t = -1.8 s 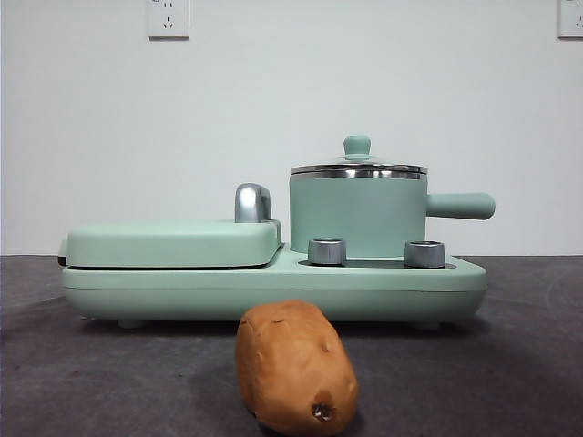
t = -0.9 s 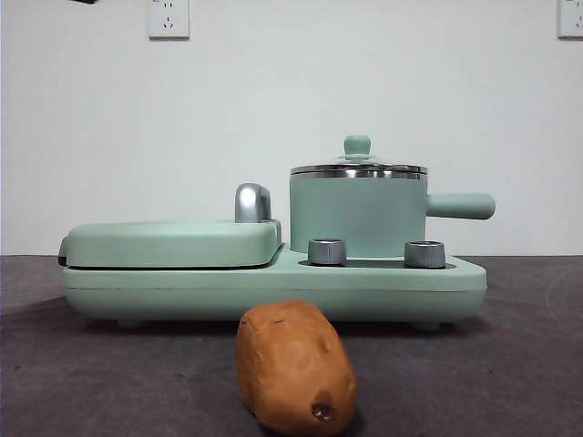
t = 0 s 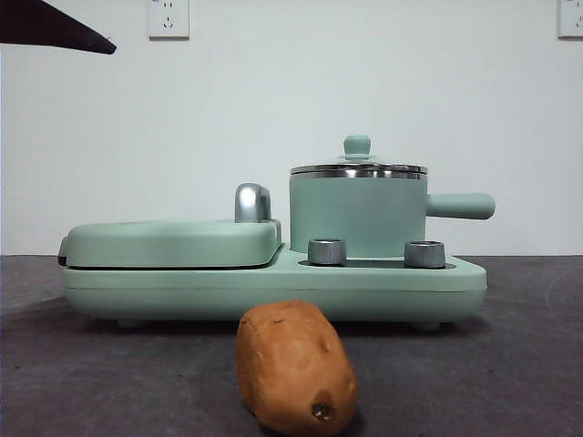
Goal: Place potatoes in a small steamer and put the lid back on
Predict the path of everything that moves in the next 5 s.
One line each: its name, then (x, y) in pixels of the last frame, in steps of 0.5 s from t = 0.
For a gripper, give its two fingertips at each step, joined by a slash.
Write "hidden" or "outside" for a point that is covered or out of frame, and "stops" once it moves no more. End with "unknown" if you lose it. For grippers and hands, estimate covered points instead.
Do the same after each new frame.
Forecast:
glass lid with green knob: (358, 162) (358, 162) (358, 162) (358, 162) (358, 162) (358, 162) (359, 162) (362, 135) (331, 96) (242, 41) (176, 2)
left gripper: (116, 49)/(110, 39) (178, 44)/(201, 17) (238, 52)/(288, 15) (294, 113)/(358, 86) (326, 151)/(390, 138) (341, 152)/(384, 145) (346, 154)/(375, 150) (349, 123)/(376, 119) (324, 81)/(353, 80) outside outside

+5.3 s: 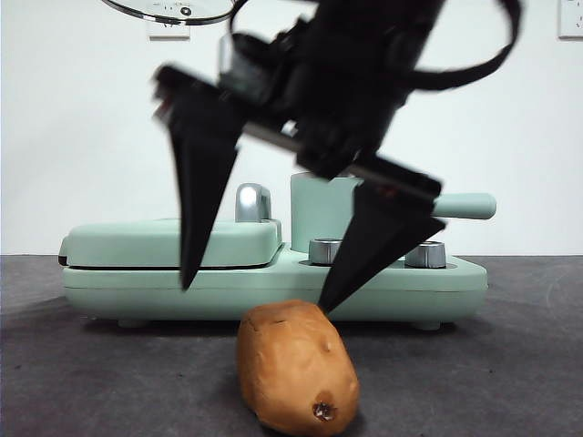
glass lid with green knob: (169, 2) (168, 2) (166, 2) (165, 2) (164, 3) (165, 3) (165, 3) (164, 3) (163, 4) (169, 3) (205, 7)
orange-brown potato: (296, 368) (295, 369) (302, 315) (318, 175) (347, 117) (356, 165) (360, 187) hidden hidden hidden hidden
right gripper: (185, 289)/(322, 311) (218, 390)/(348, 373) (254, 340)/(338, 307) (282, 195)/(351, 169) (321, 129)/(371, 116) (335, 174)/(377, 164) (339, 195)/(379, 186) (341, 153)/(390, 152) (343, 97)/(404, 106) outside outside

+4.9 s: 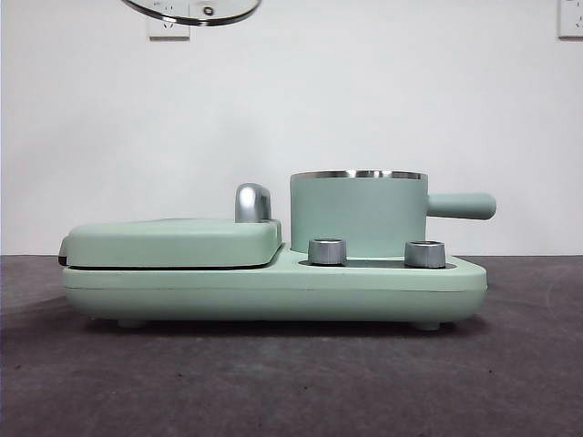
glass lid with green knob: (189, 2) (267, 29) (336, 103) (357, 148) (358, 155) (360, 160) stops
left gripper: outside (251, 10)/(283, 4) (321, 83)/(351, 80) (344, 134)/(373, 131) (345, 143)/(373, 140) (347, 154)/(374, 149) (342, 151)/(371, 147) (267, 64)/(329, 38) outside outside outside

